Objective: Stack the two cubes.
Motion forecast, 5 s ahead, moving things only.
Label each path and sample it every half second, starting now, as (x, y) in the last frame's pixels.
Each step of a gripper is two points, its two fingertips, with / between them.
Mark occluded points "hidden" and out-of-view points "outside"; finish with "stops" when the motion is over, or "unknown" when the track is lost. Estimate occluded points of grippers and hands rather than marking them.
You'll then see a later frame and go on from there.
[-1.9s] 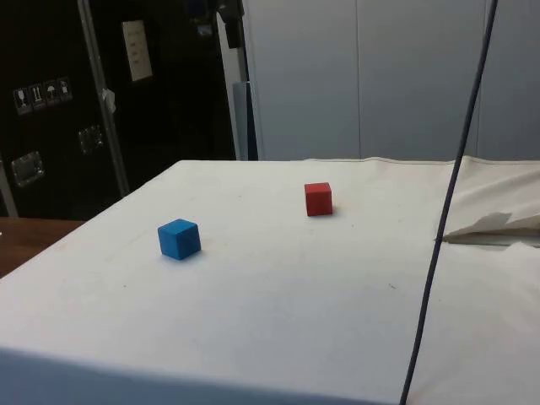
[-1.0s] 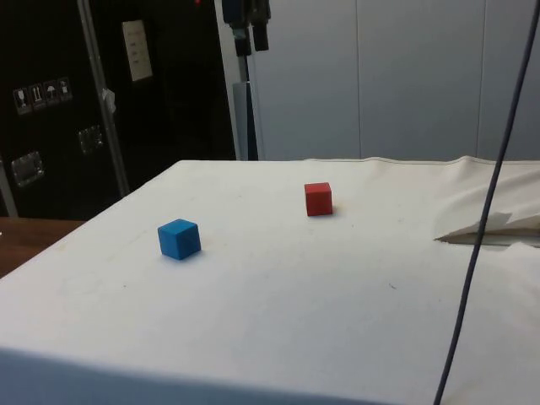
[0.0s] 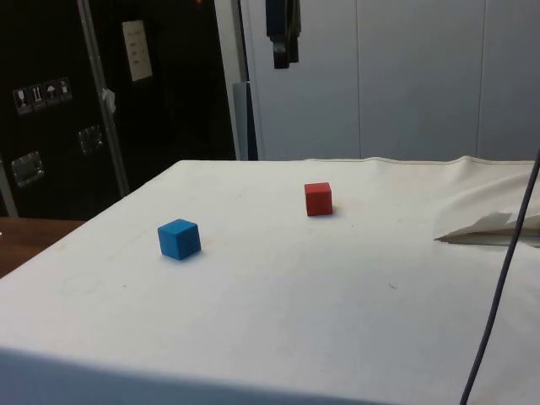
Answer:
robot gripper: (281, 67)/(292, 61) (289, 87)/(299, 77) (299, 105)/(306, 92) (305, 121)/(310, 107) (307, 136)/(310, 120) (310, 151)/(313, 133) (314, 165)/(315, 146) (316, 179)/(316, 159) (318, 189)/(317, 169) (320, 196)/(319, 176) (321, 201)/(320, 181)

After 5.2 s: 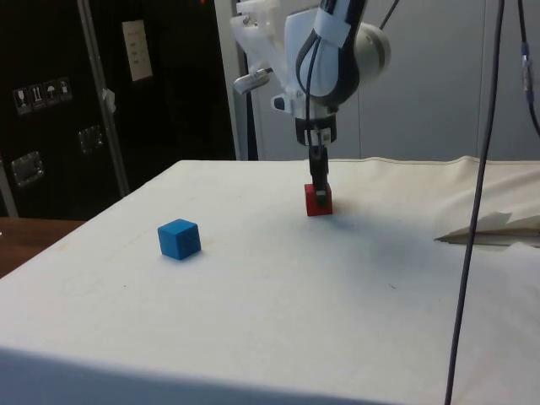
red cube: (318, 199) (318, 197) (316, 195) (308, 175) (300, 159) (290, 145) (273, 136) (254, 130) (242, 130) (228, 130) (210, 135)
robot gripper: (321, 203)/(320, 183) (323, 205)/(321, 191) (320, 202)/(318, 189) (312, 185)/(310, 172) (305, 168)/(304, 156) (293, 153)/(294, 142) (277, 143)/(278, 133) (258, 138)/(259, 128) (246, 137)/(248, 127) (231, 137)/(235, 127) (215, 143)/(219, 132)

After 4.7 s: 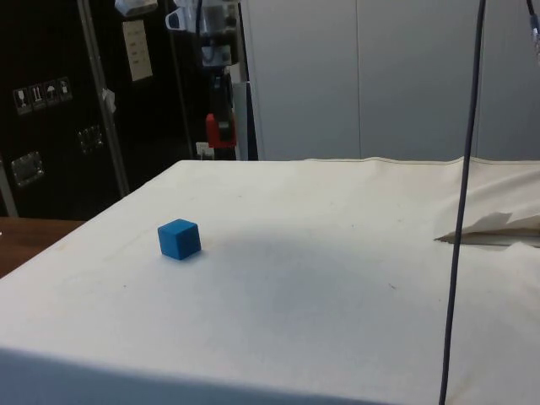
red cube: (221, 130) (203, 138) (186, 146) (177, 161) (173, 176) (173, 192) (172, 205) (173, 208) (174, 211) stops
robot gripper: (225, 138)/(229, 127) (208, 147)/(212, 136) (190, 156)/(196, 144) (181, 171)/(188, 158) (178, 187)/(185, 173) (178, 202)/(185, 188) (177, 216)/(184, 201) (178, 219)/(185, 203) (179, 222)/(185, 206) (179, 222)/(186, 205) (177, 220)/(186, 202)

